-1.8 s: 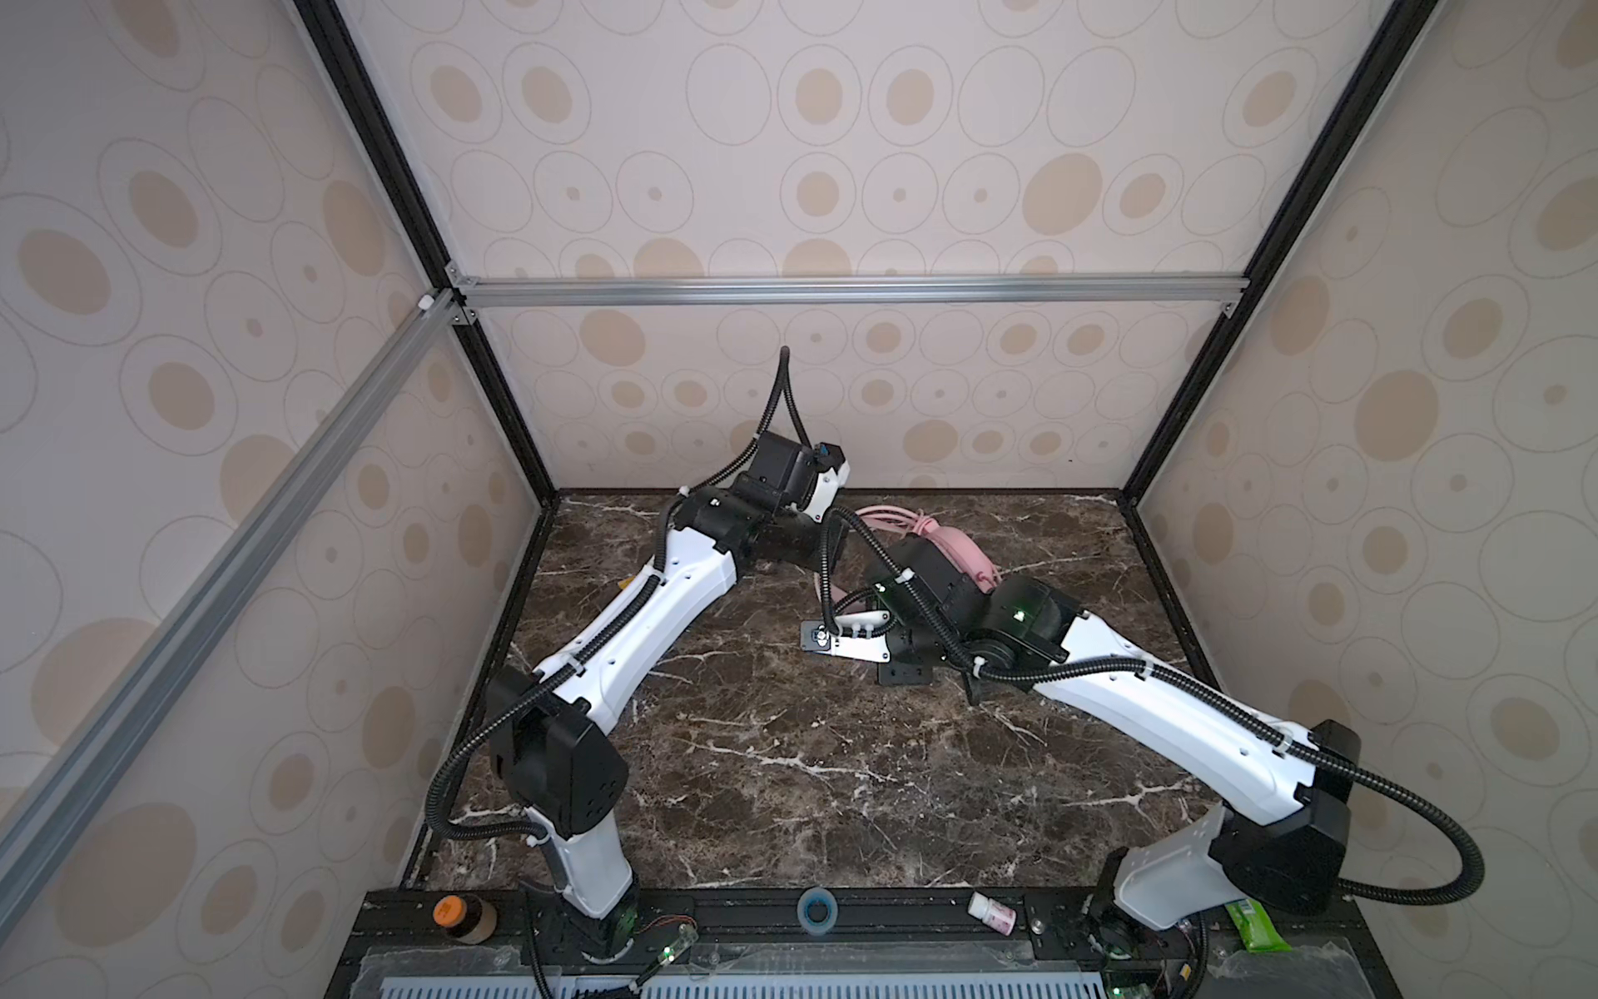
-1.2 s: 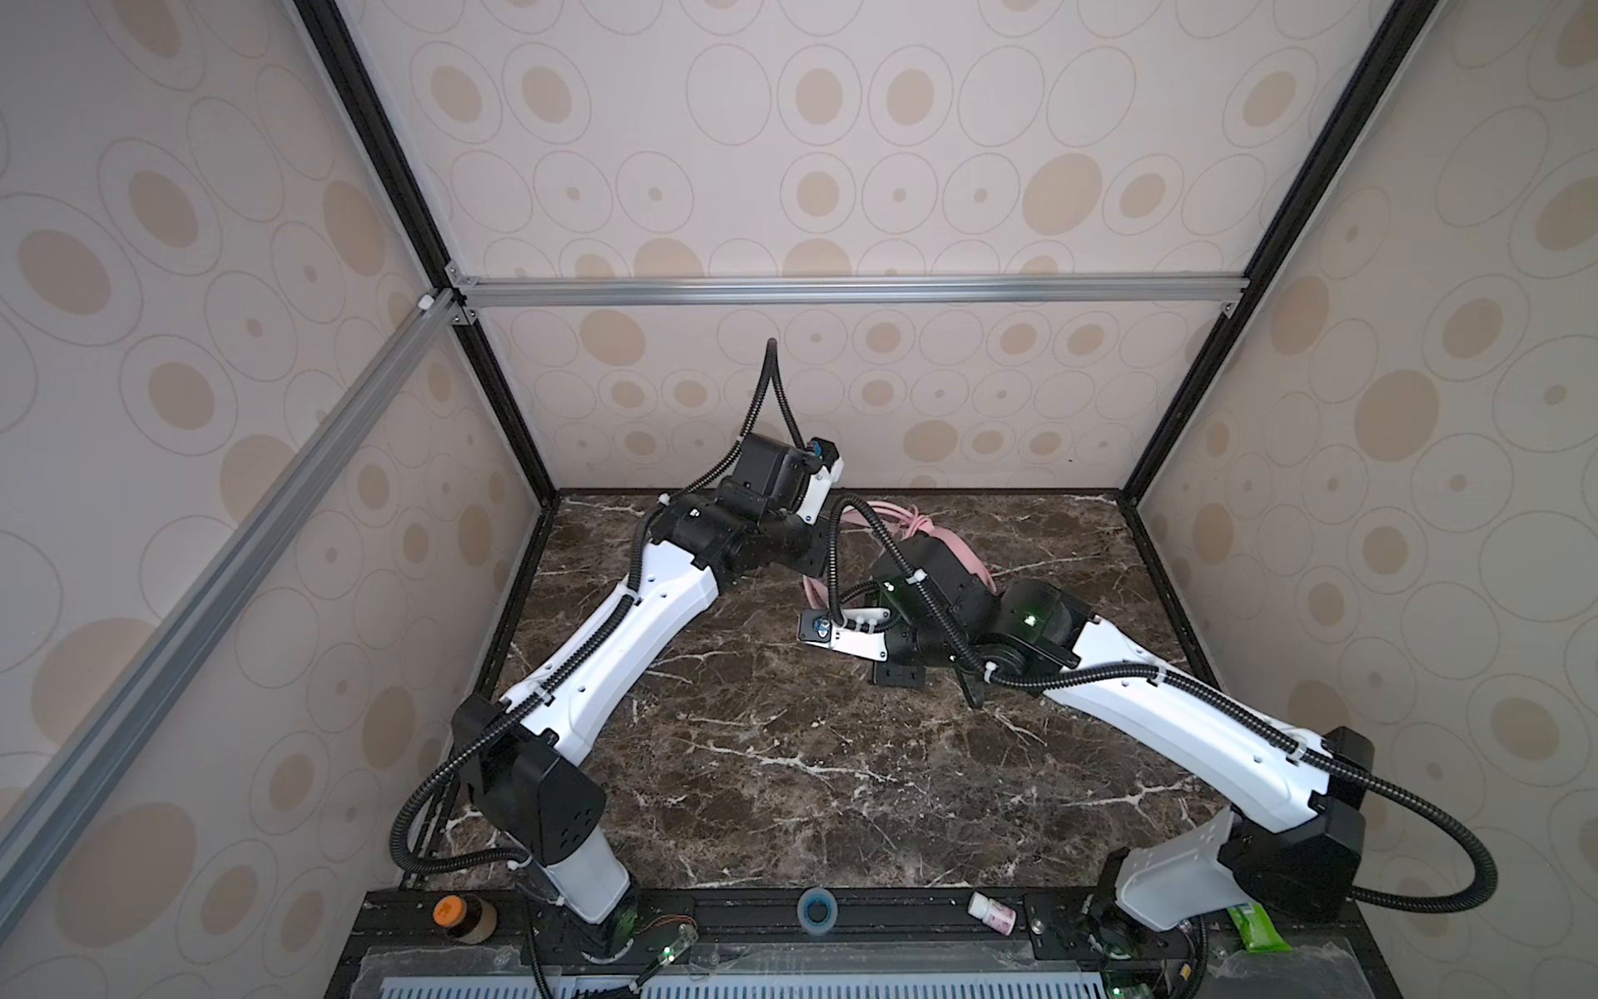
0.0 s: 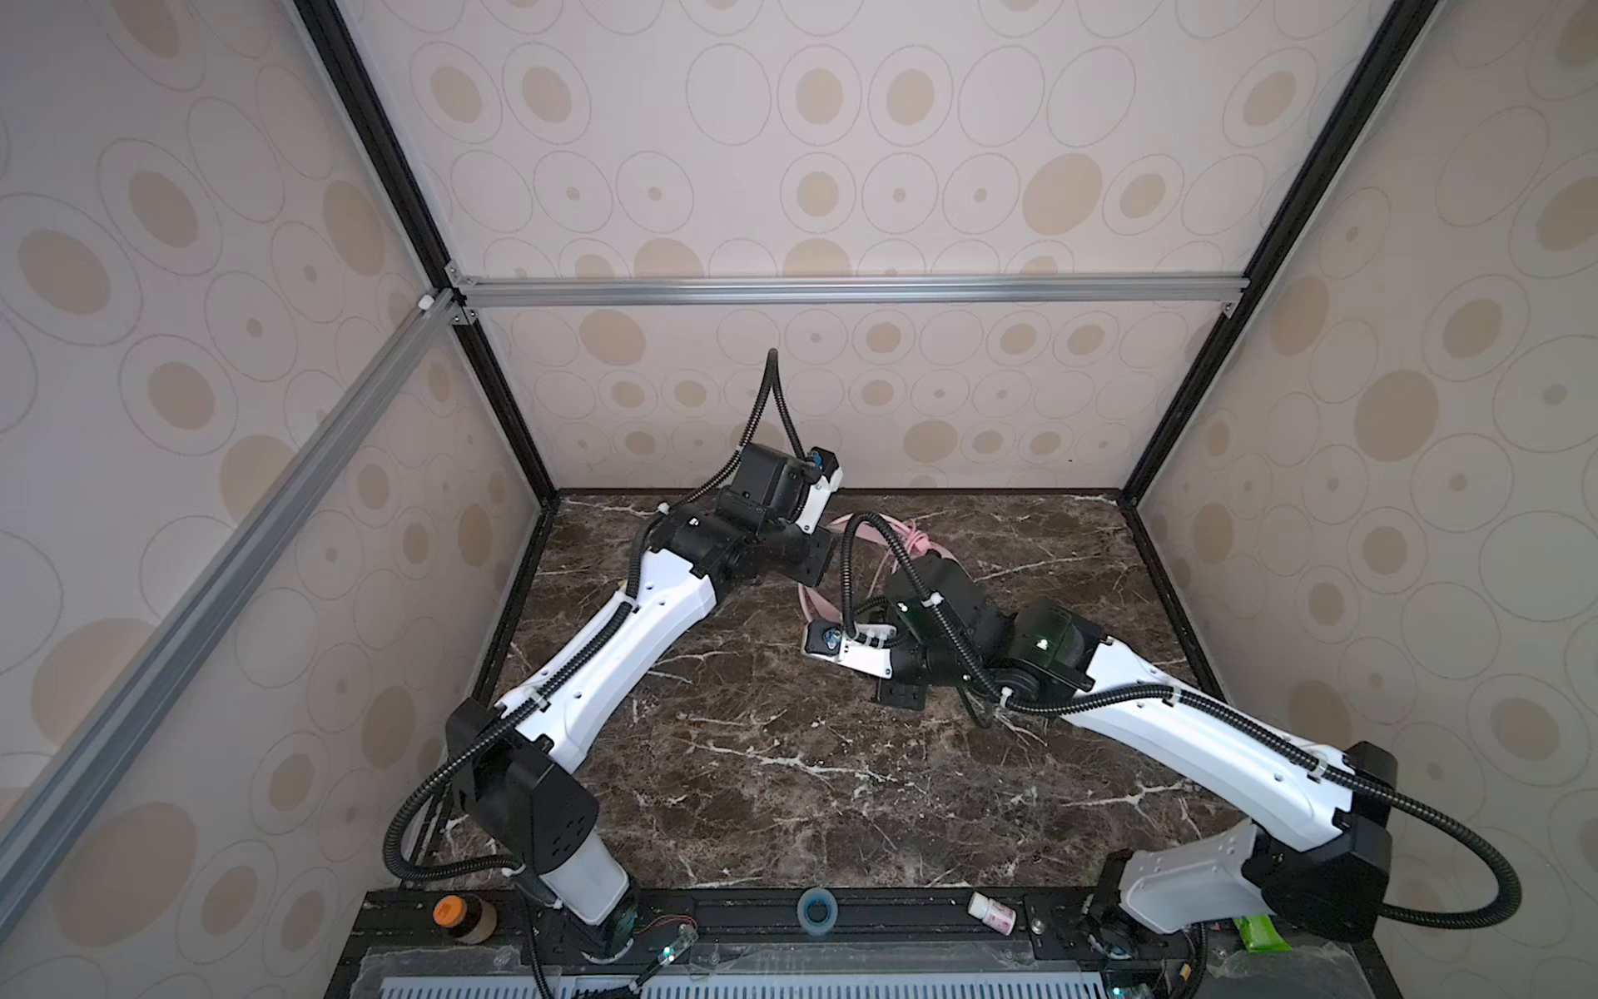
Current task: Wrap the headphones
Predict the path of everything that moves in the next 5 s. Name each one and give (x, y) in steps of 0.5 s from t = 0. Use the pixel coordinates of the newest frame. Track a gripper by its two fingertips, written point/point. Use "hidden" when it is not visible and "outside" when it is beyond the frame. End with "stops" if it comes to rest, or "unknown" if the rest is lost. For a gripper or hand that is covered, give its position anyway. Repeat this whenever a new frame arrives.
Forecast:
pink headphones with cable: (894, 577) (892, 569) (896, 581) (910, 613) (918, 618) (908, 582) (881, 533) (869, 513) (850, 509) (840, 527) (868, 564)
robot's left gripper: (823, 543)/(825, 544) (816, 530)/(817, 530) (822, 535)/(824, 535) (846, 554)/(848, 555) (860, 552)/(861, 553) (836, 536)/(837, 537) (796, 500)/(798, 501) (785, 478)/(787, 478) (750, 477)/(752, 477) (748, 500)/(750, 501) (787, 515)/(788, 516)
robot's right gripper: (847, 664)/(848, 657) (854, 683)/(854, 683) (842, 614)/(842, 614) (839, 569)/(839, 569) (854, 562)/(854, 562) (830, 592)/(830, 592) (861, 655)/(861, 655) (870, 672)/(870, 672) (891, 691)/(891, 691) (840, 626)/(840, 626) (831, 539)/(831, 539)

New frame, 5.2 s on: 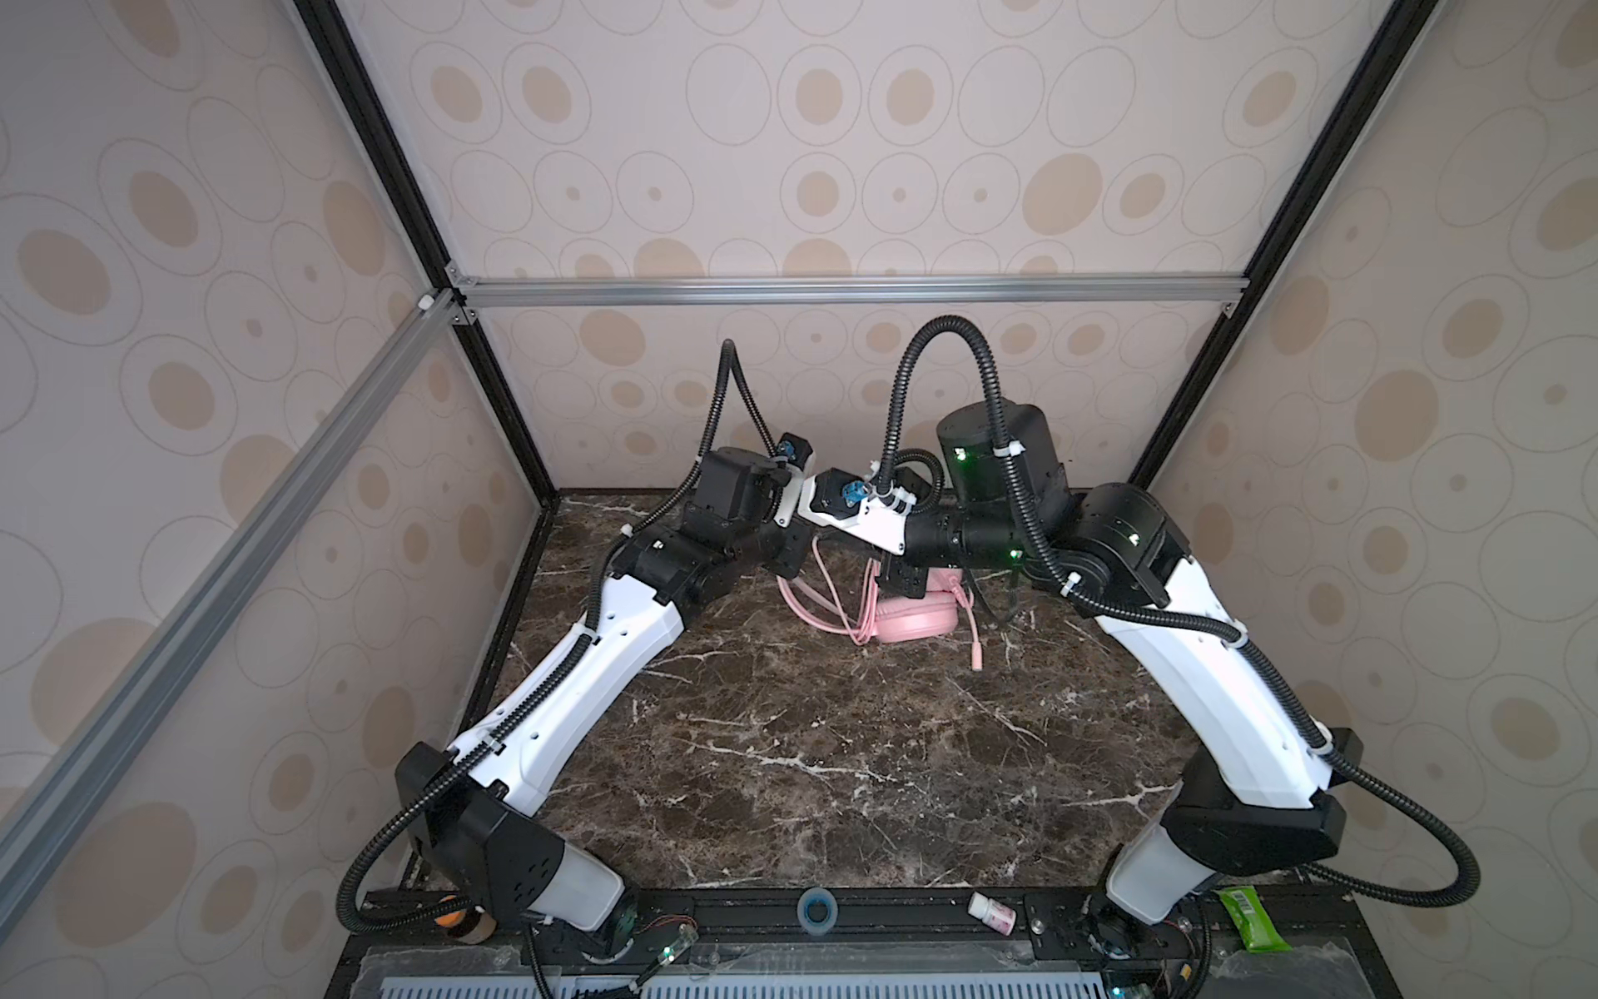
pink headphones with cable: (881, 574) (898, 583) (908, 582) (917, 578) (926, 582) (931, 584) (936, 577) (933, 547) (931, 517) (933, 488) (942, 458)
robot's left gripper: (804, 522)/(805, 522) (824, 525)/(825, 526) (836, 522)/(837, 522) (848, 515)/(849, 516) (858, 521)/(859, 521) (863, 522)/(864, 522) (860, 520)/(862, 520) (844, 515)/(846, 515) (832, 483)/(834, 483) (829, 430)/(830, 431) (834, 411)/(836, 412)
robot's right gripper: (823, 534)/(823, 534) (820, 518)/(820, 518) (840, 514)/(840, 514) (879, 504)/(879, 504) (875, 509)/(878, 501) (882, 521)/(890, 498) (884, 516)/(898, 483) (973, 416)/(1020, 375) (980, 522)/(1018, 504) (959, 549)/(989, 531) (932, 554)/(957, 538)

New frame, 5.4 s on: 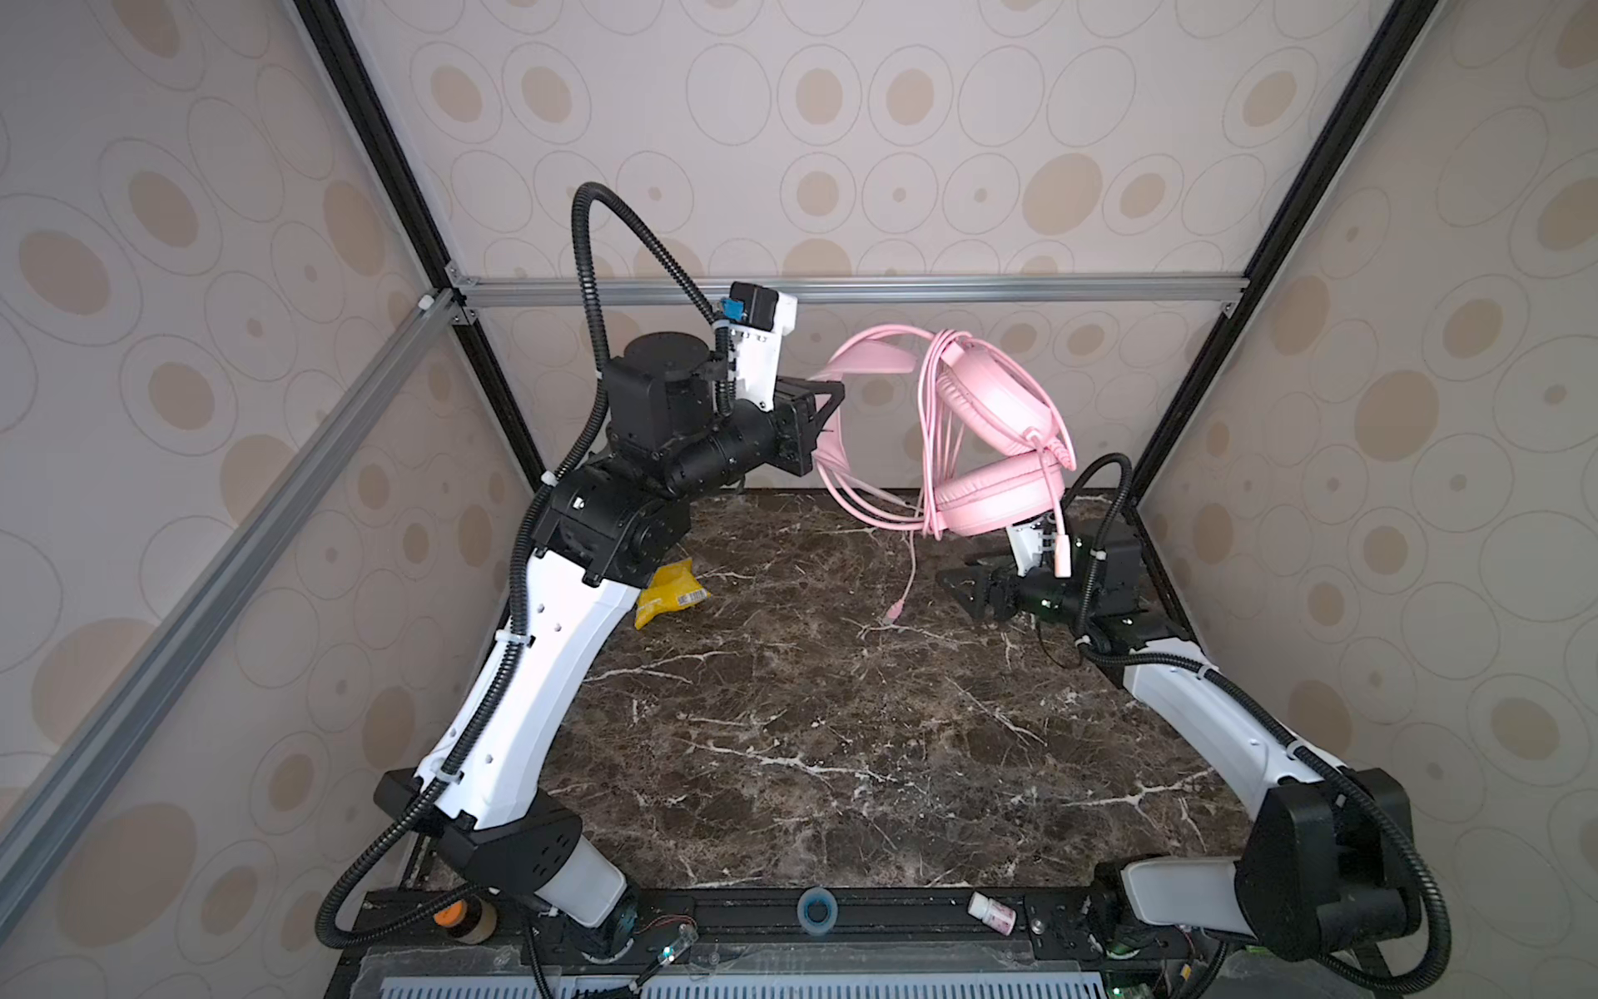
pink headphones with cable: (949, 435) (953, 427) (951, 420) (921, 387) (876, 440) (847, 529) (850, 593) (872, 620) (887, 622) stops
robot's left gripper: (837, 389)/(839, 390) (843, 377)/(845, 378) (839, 373)/(841, 374) (803, 365)/(805, 365) (776, 424)/(778, 424) (773, 489)/(774, 489) (779, 561)/(780, 561) (808, 568)/(810, 568) (820, 565)/(821, 566) (830, 563)/(831, 563) (818, 576)/(819, 576)
robot's right gripper: (937, 575)/(963, 559) (910, 585)/(931, 569) (907, 579)/(909, 577) (896, 612)/(896, 612) (891, 665)/(891, 665) (899, 611)/(899, 611) (884, 565)/(884, 565) (910, 545)/(910, 545) (922, 544)/(922, 544) (929, 543)/(929, 543) (911, 557)/(911, 557)

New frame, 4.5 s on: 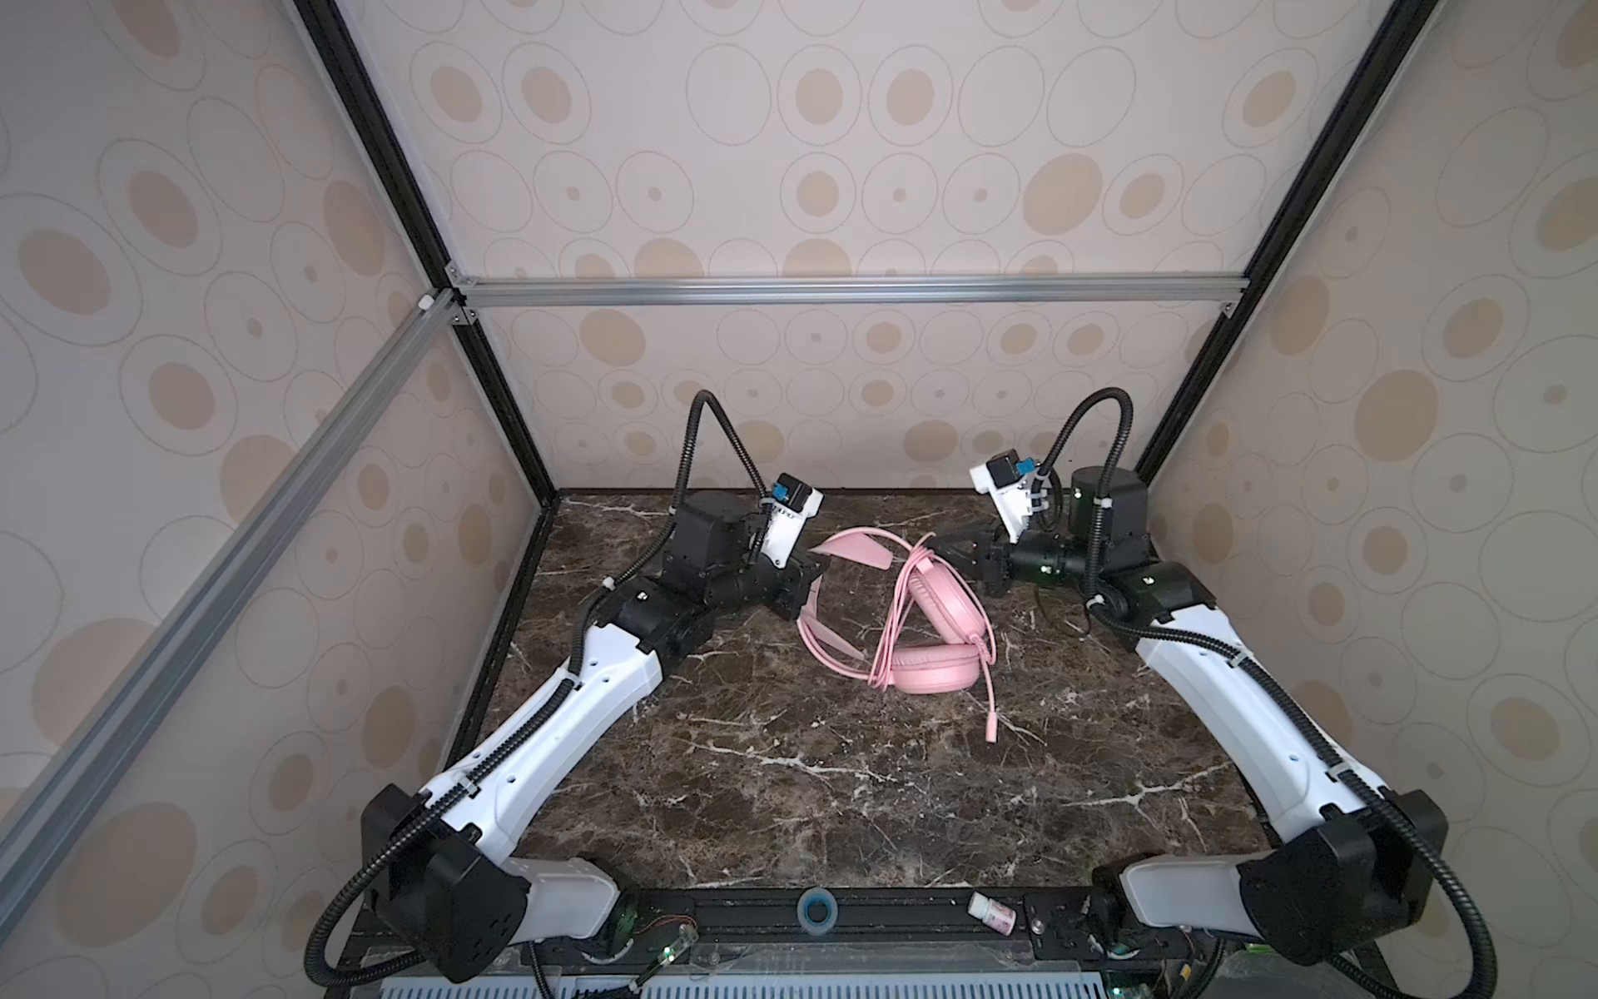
pink headphones with cable: (901, 617) (896, 622) (874, 624) (870, 618) (857, 622) (845, 627) (835, 622) (832, 601) (828, 579) (824, 568) (819, 570)
robot's left gripper: (829, 561)/(830, 562) (820, 574)/(821, 574) (793, 592)/(794, 592) (792, 593)/(793, 593) (770, 605)/(771, 605) (756, 624)/(757, 624) (771, 606)/(772, 606) (779, 577)/(780, 577) (765, 561)/(766, 561) (760, 559)/(769, 558) (742, 560)/(776, 556)
robot's right gripper: (931, 542)/(931, 542) (914, 555)/(914, 555) (901, 578)/(903, 577) (882, 617)/(887, 616) (906, 629)/(942, 619) (961, 561)/(1016, 543) (995, 524)/(1061, 500) (1004, 523)/(1072, 499) (1030, 528)/(1105, 505) stops

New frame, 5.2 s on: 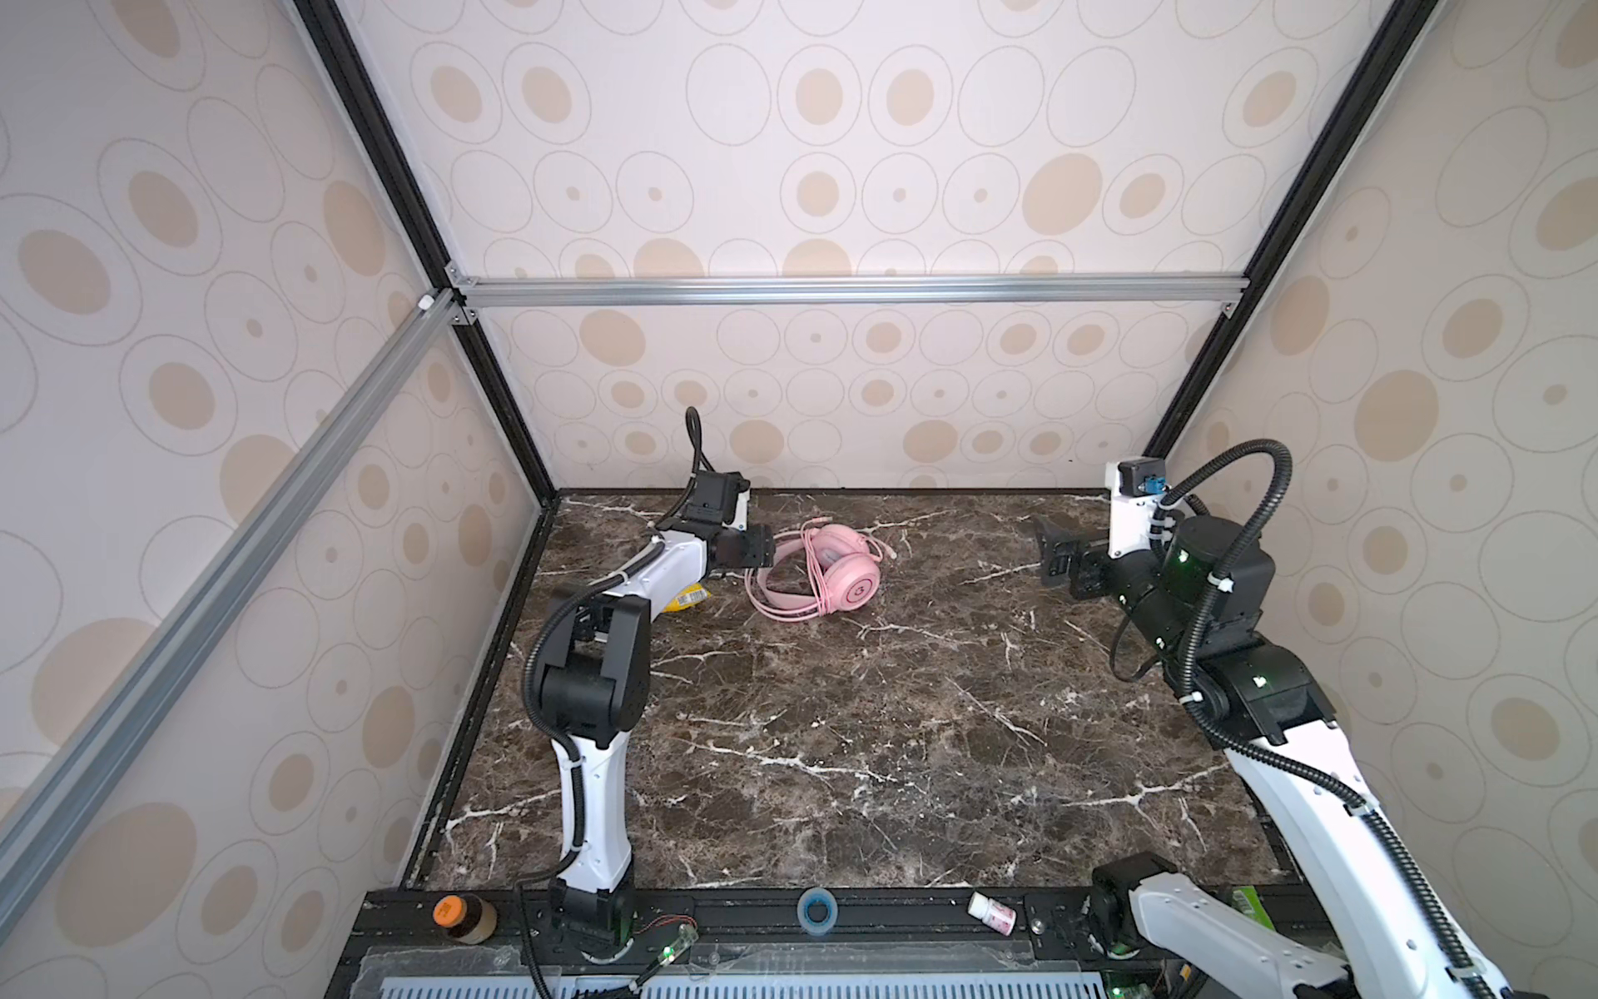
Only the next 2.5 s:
robot's left gripper: (736, 547)/(772, 544) (710, 563)/(768, 570) (632, 627)/(698, 623) (623, 631)/(687, 626) (604, 620)/(666, 615) (605, 620)/(666, 616)
robot's right gripper: (1039, 520)/(1116, 506) (1048, 599)/(1120, 608) (1038, 635)/(1104, 643) (1049, 637)/(1113, 648) (1017, 629)/(1076, 631) (1014, 622)/(1072, 622)

